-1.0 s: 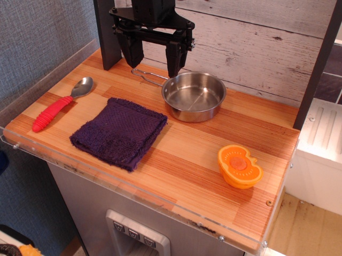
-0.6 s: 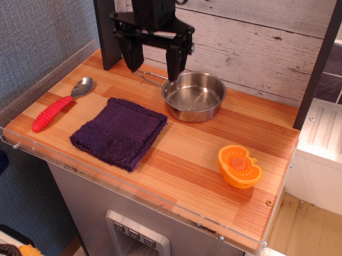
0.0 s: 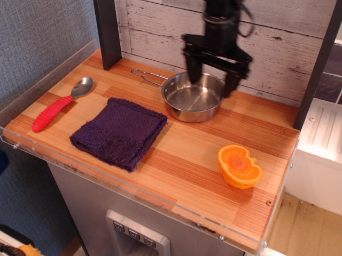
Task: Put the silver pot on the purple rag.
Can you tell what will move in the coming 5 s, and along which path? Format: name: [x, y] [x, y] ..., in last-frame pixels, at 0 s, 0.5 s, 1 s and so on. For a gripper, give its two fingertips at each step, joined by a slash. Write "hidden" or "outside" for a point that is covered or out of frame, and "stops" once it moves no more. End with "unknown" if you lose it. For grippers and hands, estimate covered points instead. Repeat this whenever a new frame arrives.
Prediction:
silver pot: [191, 95] [191, 95] [191, 95] [190, 95] [191, 98] [169, 82] [133, 90] [113, 117] [108, 126] [110, 126] [114, 127]
black robot gripper: [193, 83]/[227, 98] [204, 97]/[236, 110] [202, 110]/[227, 122] [211, 112]/[221, 118] [215, 108]/[224, 114] [197, 93]/[208, 98] [157, 101]/[166, 107] [136, 128]/[146, 135] [132, 139]/[143, 146] [134, 138]/[150, 146] [137, 128]/[170, 141]

